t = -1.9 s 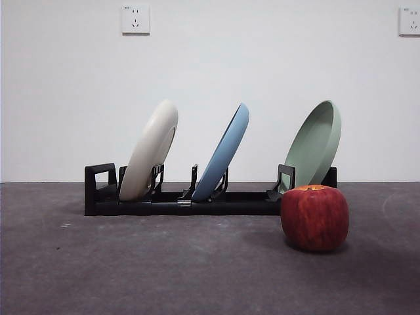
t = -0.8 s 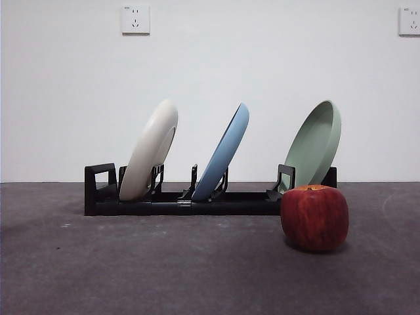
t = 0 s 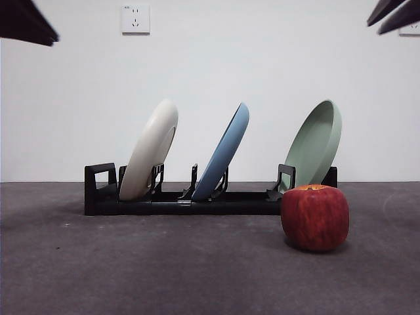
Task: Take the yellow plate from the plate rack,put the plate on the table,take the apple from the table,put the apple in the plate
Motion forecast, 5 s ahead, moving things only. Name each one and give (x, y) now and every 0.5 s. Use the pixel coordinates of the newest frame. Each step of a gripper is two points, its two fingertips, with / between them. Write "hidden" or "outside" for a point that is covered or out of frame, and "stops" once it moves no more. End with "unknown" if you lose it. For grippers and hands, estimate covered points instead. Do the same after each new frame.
pale yellow plate: (149, 150) (149, 150) (149, 150) (150, 151) (121, 71) (108, 28) (124, 140) (138, 234) stops
red apple: (314, 218) (314, 218) (314, 218) (314, 218) (314, 218) (314, 218) (314, 218) (314, 218) (314, 218) (311, 212) (299, 188)
left gripper: (52, 45)/(58, 39) (112, 54)/(130, 37) (147, 101)/(169, 88) (164, 108)/(173, 105) outside outside (173, 117)/(181, 123) (185, 236)/(193, 245) (188, 100)/(220, 100) outside outside
right gripper: (367, 25)/(379, 33) (357, 25)/(383, 46) (354, 26)/(384, 49) (354, 26)/(384, 49) (355, 26)/(384, 50) (355, 26)/(385, 50) (355, 26)/(385, 50) (352, 27)/(383, 51) (298, 49)/(356, 80) (271, 158)/(331, 159) (268, 182)/(322, 171)

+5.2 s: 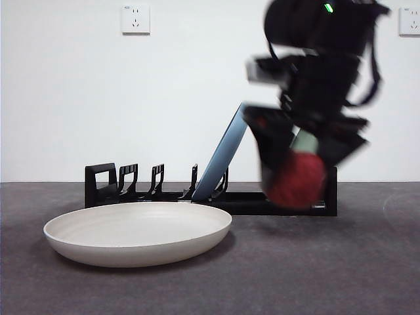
red apple: (295, 179) (187, 104) (156, 212) (155, 211) (152, 211) stops
left gripper: outside outside outside outside outside outside outside (84, 22)/(89, 18) (29, 64)/(33, 59) (1, 79)/(4, 72) (0, 83)/(3, 75)
right gripper: (267, 190)/(318, 176) (158, 111)/(211, 114) (126, 227)/(183, 212) (123, 228)/(184, 215) (114, 202)/(182, 193) (134, 114)/(199, 121) outside outside (335, 79)/(337, 83) (334, 119)/(337, 125) (335, 119)/(338, 125)

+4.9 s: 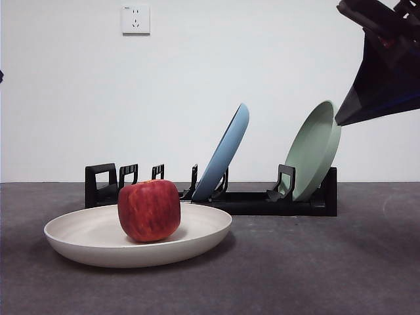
right gripper: (335, 119)/(338, 125) (335, 119)/(338, 125) (335, 119)/(338, 125) (335, 119)/(338, 125) (385, 63)/(388, 68) outside outside outside outside outside outside

